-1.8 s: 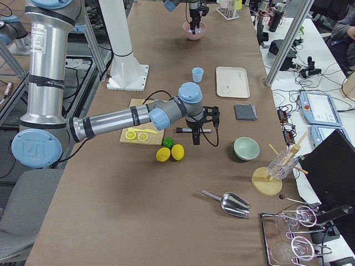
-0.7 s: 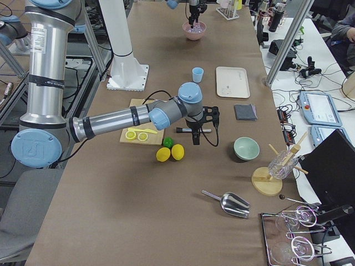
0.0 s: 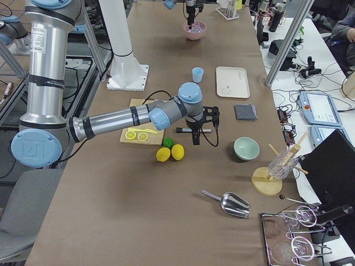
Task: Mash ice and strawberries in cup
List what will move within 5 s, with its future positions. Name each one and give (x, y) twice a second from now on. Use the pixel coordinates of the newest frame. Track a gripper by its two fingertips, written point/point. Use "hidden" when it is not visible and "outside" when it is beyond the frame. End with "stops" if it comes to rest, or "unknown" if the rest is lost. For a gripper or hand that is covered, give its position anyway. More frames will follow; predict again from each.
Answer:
clear ice cube: (191, 28) (191, 28) (191, 28) (191, 28) (191, 28) (191, 28) (191, 28) (191, 28) (190, 27) (192, 27) (200, 26)
robot's left gripper: (192, 26)/(190, 31) (189, 30)/(187, 34) (186, 30)/(185, 34) (185, 32)/(185, 35) (185, 33)/(184, 36) (185, 34)/(184, 36) (185, 34)/(185, 36) (185, 35)/(185, 36) (185, 33)/(185, 34) (191, 29)/(190, 30) (200, 28)/(200, 29)

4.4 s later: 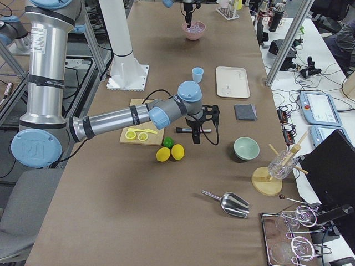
clear ice cube: (190, 27) (199, 25) (200, 37) (201, 51) (200, 60) (199, 64) (197, 67) hidden hidden hidden hidden
robot's left gripper: (189, 30)/(188, 30) (199, 28)/(198, 28) (201, 38)/(200, 38) (199, 54)/(199, 55) (200, 63)/(201, 64) (198, 67)/(199, 68) (195, 66)/(196, 69) (191, 53)/(190, 59) (196, 26)/(194, 33) (203, 1)/(199, 7) outside
robot's right gripper: (198, 126)/(198, 142) (197, 126)/(198, 142) (197, 126)/(198, 142) (197, 125)/(198, 142) (197, 125)/(198, 142) (197, 125)/(198, 142) (197, 125)/(198, 141) (199, 122)/(200, 138) (200, 116)/(200, 131) (203, 103)/(202, 116) (204, 96)/(203, 108)

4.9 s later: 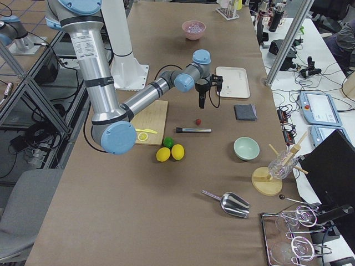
red strawberry: (198, 121) (198, 121) (198, 121) (198, 121) (198, 121) (198, 121) (199, 108) (201, 91) (201, 78) (197, 72) (195, 69)
robot's right gripper: (204, 96)/(202, 108) (206, 97)/(205, 109) (206, 107)/(205, 118) (202, 112)/(202, 124) (199, 116)/(199, 126) (198, 117)/(198, 126) (197, 118)/(197, 123) (201, 95)/(201, 99) (201, 71)/(201, 75) (198, 68)/(198, 71) (195, 67)/(194, 71)

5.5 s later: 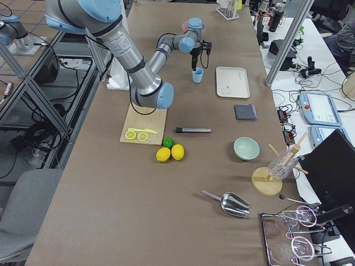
robot's right gripper: (196, 62)/(194, 71) (198, 68)/(196, 77) (202, 84)/(204, 94) (203, 105)/(206, 117) (200, 122)/(203, 134) (205, 122)/(207, 133) (204, 125)/(206, 135) (203, 126)/(204, 135) (201, 128)/(201, 134) stops

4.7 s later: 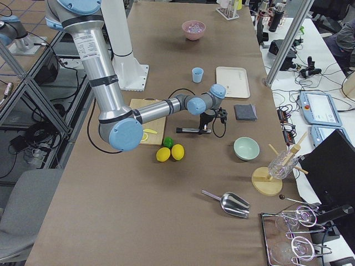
steel muddler with black tip: (194, 130) (196, 123) (197, 111) (197, 93) (197, 74) (197, 59) (196, 50) (201, 50) (208, 53) (207, 56) (203, 59)
robot's right gripper: (200, 130)/(200, 134) (201, 126)/(201, 130) (206, 108)/(207, 112) (208, 89)/(209, 93) (207, 64)/(209, 67) (201, 54)/(203, 57) (198, 45)/(200, 48) (207, 38)/(209, 41) (213, 45)/(215, 48) (208, 54)/(209, 56) (205, 58)/(207, 60)

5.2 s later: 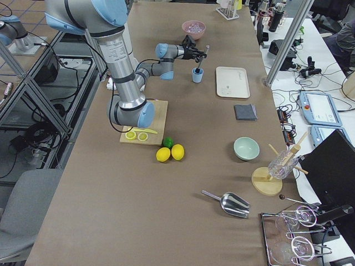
steel muddler with black tip: (202, 60) (202, 60) (203, 61) (204, 55) (206, 50) (208, 50) (210, 54) (200, 88) (196, 105) (194, 120) (191, 132)
robot's right gripper: (205, 54)/(207, 57) (206, 46)/(208, 49) (205, 56)/(207, 58) (205, 56)/(207, 58) (209, 45)/(210, 48) (214, 41)/(216, 44) (217, 51)/(217, 55) (207, 87)/(207, 91) (200, 113)/(201, 116) (197, 129)/(197, 132) (198, 132)/(198, 135)

